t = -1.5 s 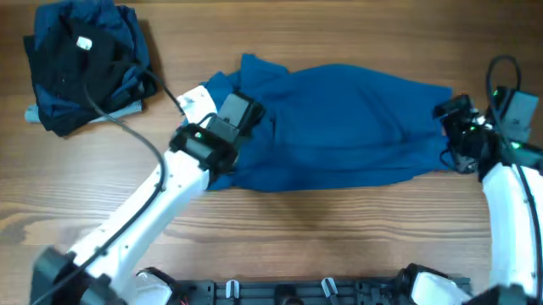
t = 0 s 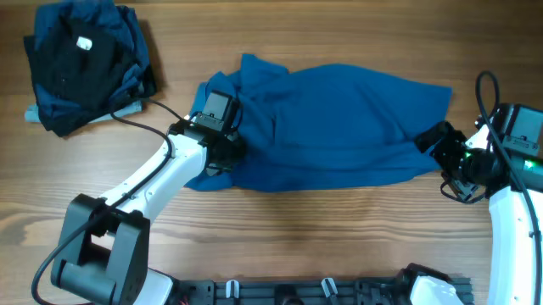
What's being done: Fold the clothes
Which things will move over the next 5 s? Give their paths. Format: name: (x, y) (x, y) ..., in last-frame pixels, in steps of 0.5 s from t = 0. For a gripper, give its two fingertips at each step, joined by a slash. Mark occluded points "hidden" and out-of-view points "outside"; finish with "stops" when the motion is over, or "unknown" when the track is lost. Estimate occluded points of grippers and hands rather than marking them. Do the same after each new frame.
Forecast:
robot's left gripper: (226, 162)/(241, 150) (236, 130)/(236, 130) (214, 134)/(248, 113) (222, 175)/(246, 161) (225, 176)/(246, 163) (224, 176)/(247, 162) (224, 176)/(247, 162) (215, 179)/(237, 166) (225, 172)/(229, 169) (203, 174)/(205, 172) (177, 173)/(179, 171)
robot's right gripper: (416, 139)/(443, 172) (417, 139)/(443, 172) (415, 143)/(443, 175) (384, 147)/(404, 179) (353, 142)/(372, 171) (356, 137)/(374, 166) (366, 97)/(385, 123) (403, 107)/(435, 134) (369, 153)/(374, 156) (370, 160)/(376, 164) (382, 166)/(400, 174)

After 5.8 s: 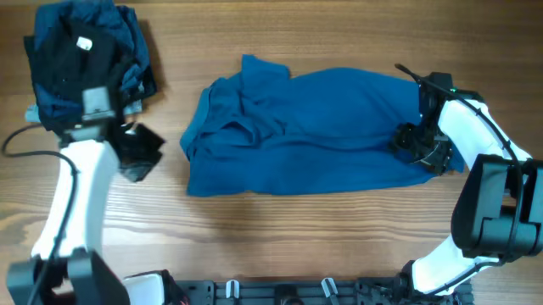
blue shirt: (316, 133) (316, 133) (283, 138) (282, 139) (280, 140) (279, 139) (279, 139) (278, 138) (277, 139) (280, 140) (288, 141)
robot's left gripper: (159, 159)/(159, 159) (226, 175)/(229, 174) (183, 172)/(185, 170) (160, 179)/(161, 176) (159, 179)/(161, 176) (159, 179)/(161, 176) (159, 178)/(161, 177) (153, 157)/(154, 156) (204, 151)/(207, 149) (208, 167)/(212, 164) (205, 161)/(209, 158)
robot's right gripper: (395, 154)/(427, 170) (388, 153)/(424, 170) (391, 147)/(428, 164) (410, 151)/(440, 180) (396, 162)/(417, 195) (408, 158)/(415, 171) (416, 148)/(416, 148) (430, 127)/(450, 153) (385, 156)/(390, 160) (382, 188)/(382, 189) (400, 179)/(417, 195)

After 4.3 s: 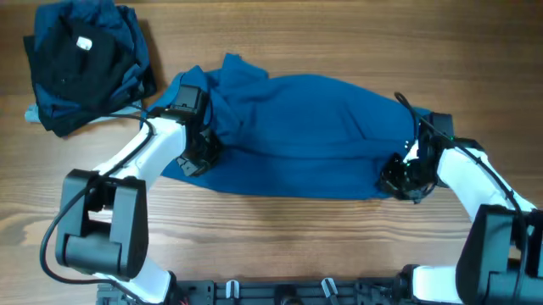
blue shirt: (277, 139) (285, 141) (290, 141) (289, 141) (288, 141) (288, 141) (285, 141) (278, 143) stops
robot's left gripper: (212, 167)/(215, 164) (204, 165)/(209, 161) (194, 160)/(198, 157) (177, 162)/(177, 161) (213, 164)/(214, 163) (204, 164)/(206, 162) (178, 166)/(182, 161) (158, 152)/(166, 144) (148, 158)/(171, 136) (147, 159)/(172, 136) (188, 151)/(211, 138)
robot's right gripper: (378, 186)/(382, 189) (399, 187)/(405, 193) (414, 184)/(420, 188) (415, 182)/(416, 183) (409, 182)/(409, 182) (409, 182)/(410, 183) (409, 183)/(410, 183) (435, 170)/(437, 171) (392, 152)/(408, 171) (400, 143)/(403, 148) (405, 129)/(423, 151)

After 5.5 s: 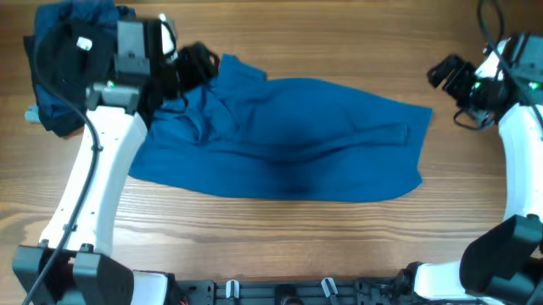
blue shirt: (278, 141) (278, 141) (278, 141) (278, 141) (278, 141) (278, 141) (278, 141) (274, 143) (267, 154) (265, 157) (264, 158)
robot's left gripper: (191, 75)/(217, 60) (213, 58)/(237, 45) (224, 69)/(244, 62) (212, 61)/(235, 55) (224, 64)/(242, 62) (232, 66)/(242, 65) (237, 66)/(237, 66) (226, 66)/(227, 66) (183, 89)/(183, 89) (171, 117)/(172, 117) (161, 131)/(167, 130)
robot's right gripper: (430, 74)/(460, 100) (399, 87)/(432, 107) (399, 92)/(433, 112) (397, 104)/(429, 123) (399, 107)/(432, 126) (413, 99)/(435, 113) (418, 112)/(418, 112) (421, 119)/(422, 120) (436, 141)/(437, 141) (442, 148)/(442, 148) (442, 160)/(444, 161)

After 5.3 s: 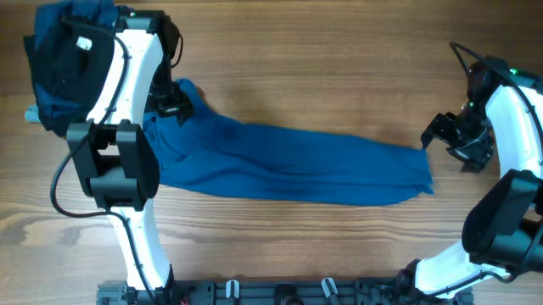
blue shirt: (263, 158) (263, 158) (263, 158) (263, 158) (263, 158) (265, 158) (264, 158) (261, 157) (253, 156) (293, 152) (286, 152)
robot's left gripper: (140, 133)/(178, 126) (214, 130)/(232, 129) (244, 136)/(283, 140) (260, 149)/(260, 149) (252, 165)/(255, 165) (207, 150)/(214, 148) (180, 131)/(192, 126) (165, 141)/(204, 125) stops
robot's right gripper: (427, 149)/(459, 169) (410, 134)/(439, 155) (411, 143)/(447, 164) (383, 156)/(384, 156) (374, 183)/(376, 184) (391, 177)/(397, 182) (414, 150)/(449, 175) (408, 156)/(431, 182) (381, 170)/(389, 182) (442, 155)/(443, 156) (421, 152)/(423, 153)

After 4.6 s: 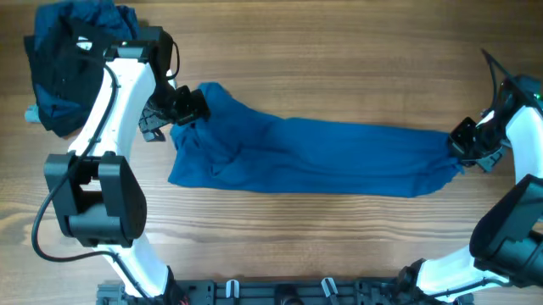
blue shirt: (298, 152) (283, 152) stops
robot's right gripper: (451, 157)/(452, 158) (411, 151)/(413, 152) (369, 149)/(386, 153) (416, 120)/(417, 120) (373, 141)/(376, 143) (381, 130)/(386, 133) (371, 135)/(371, 135) (361, 137)/(362, 138) (354, 159)/(357, 161) (351, 172)/(352, 172) (397, 146)/(421, 170)

